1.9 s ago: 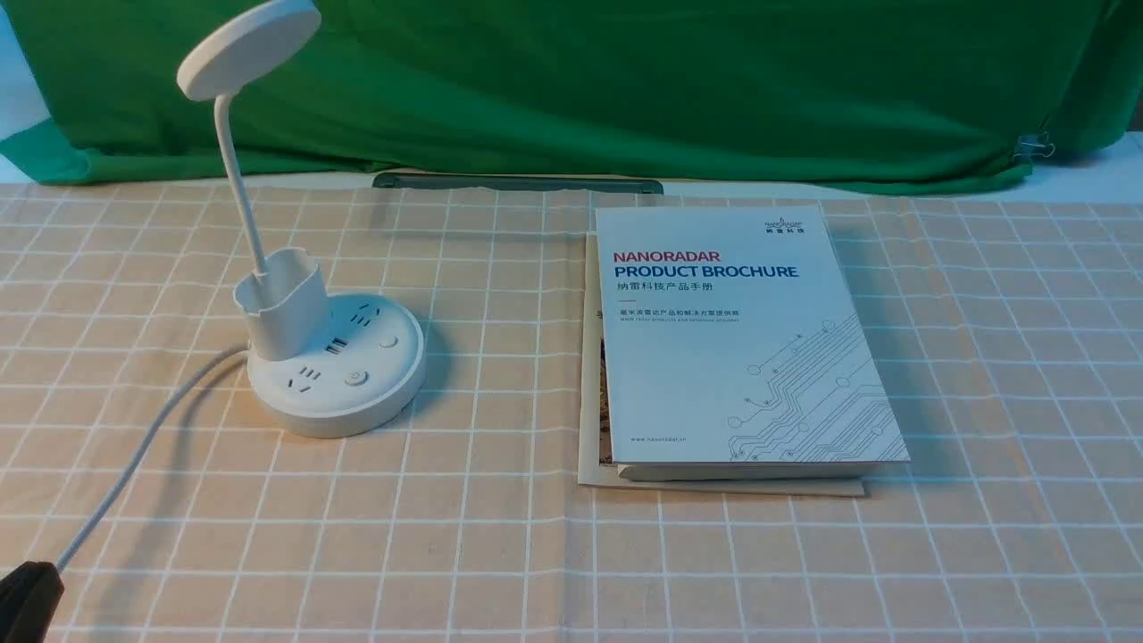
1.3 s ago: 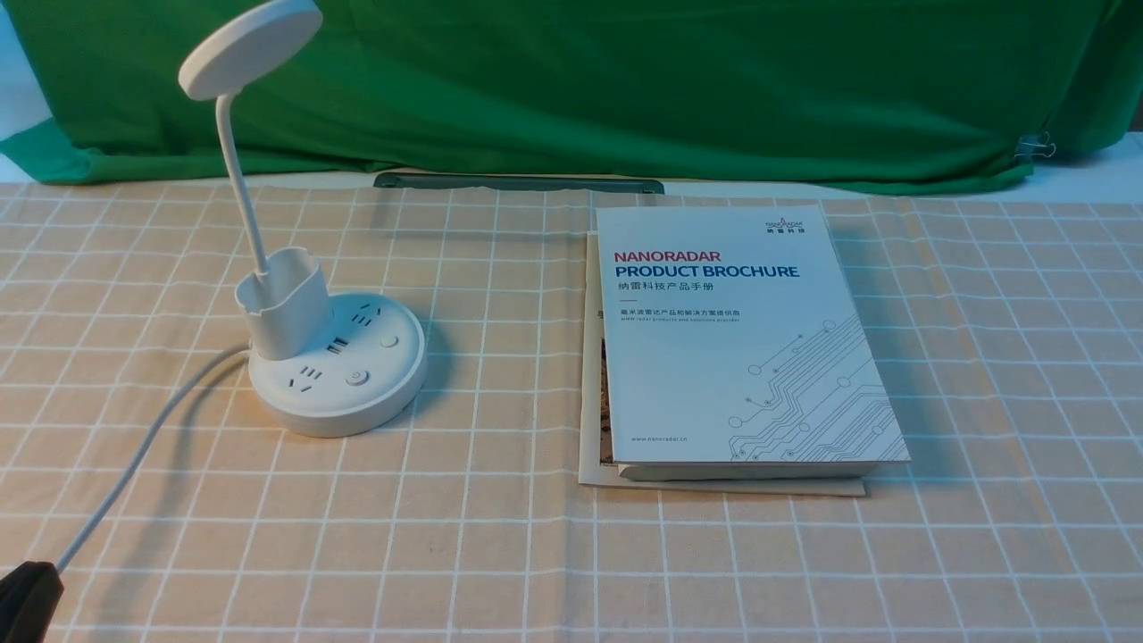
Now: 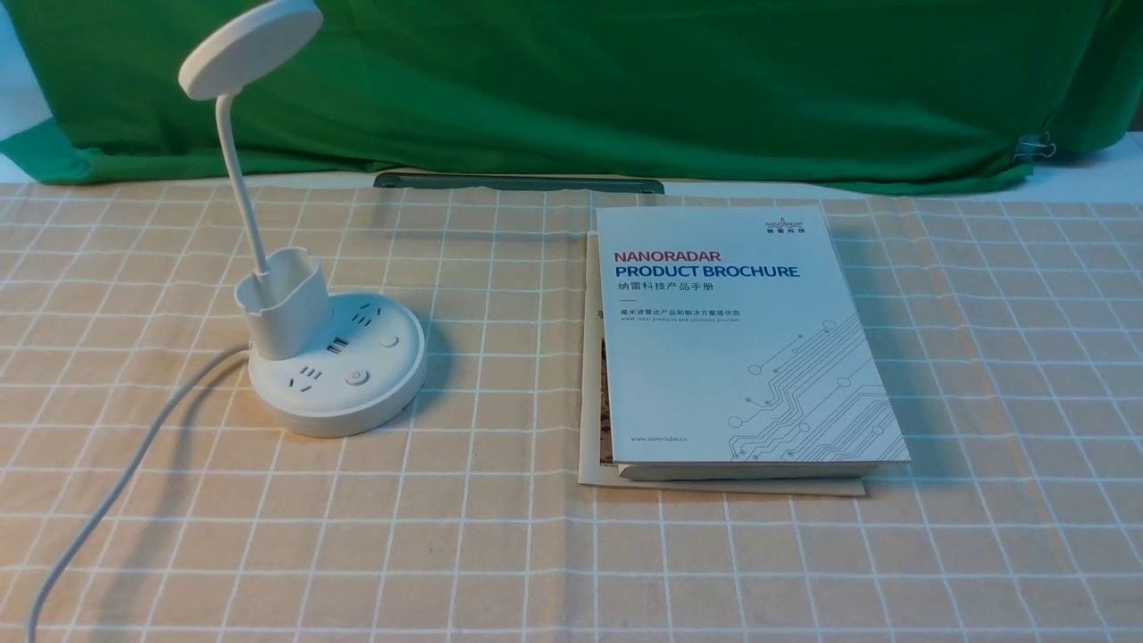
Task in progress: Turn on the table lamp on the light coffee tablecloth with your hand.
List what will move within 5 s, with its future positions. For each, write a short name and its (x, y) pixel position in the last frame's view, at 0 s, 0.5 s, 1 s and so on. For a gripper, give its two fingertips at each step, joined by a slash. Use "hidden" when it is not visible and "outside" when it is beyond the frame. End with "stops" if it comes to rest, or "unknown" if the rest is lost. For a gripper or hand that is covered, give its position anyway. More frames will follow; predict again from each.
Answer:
robot's left gripper: outside outside outside (330, 449)/(330, 449) (428, 326)/(428, 326) (425, 315)/(426, 315) (432, 318)/(432, 319) (417, 314)/(417, 314) (412, 327)/(413, 327) (418, 331)/(419, 331) (431, 316)/(431, 316)

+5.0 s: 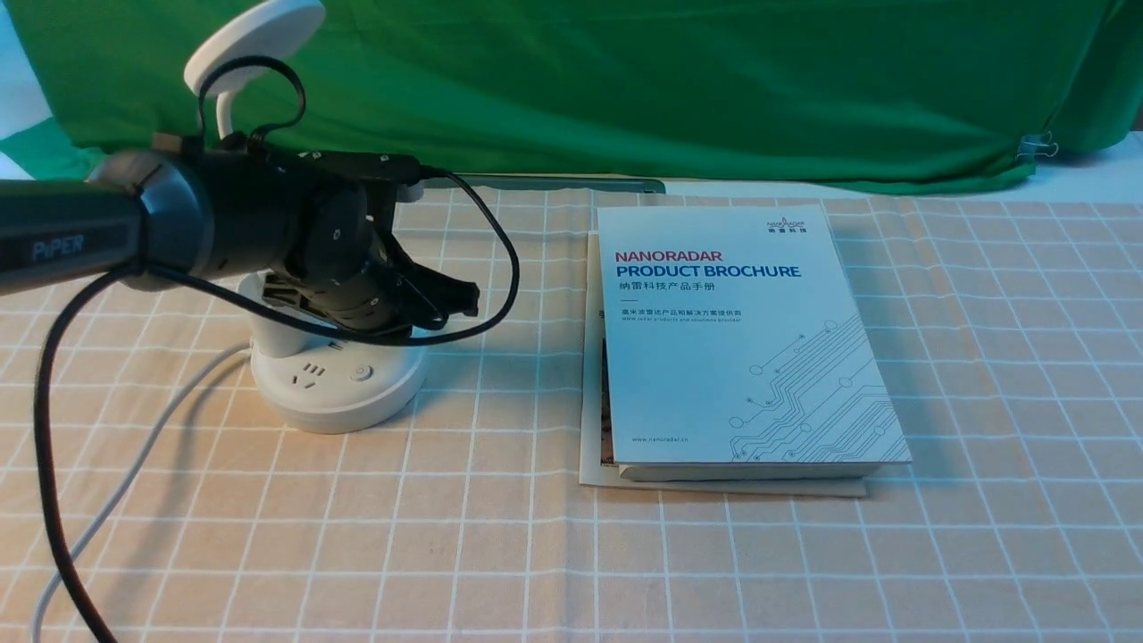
robot's left gripper: (431, 316)/(431, 316) (419, 317)/(419, 317) (431, 306)/(432, 306) (464, 349)/(465, 349) (514, 353)/(515, 354) (397, 505)/(398, 506) (219, 487)/(220, 488) (71, 563)/(73, 564) (73, 578)/(74, 578) stops

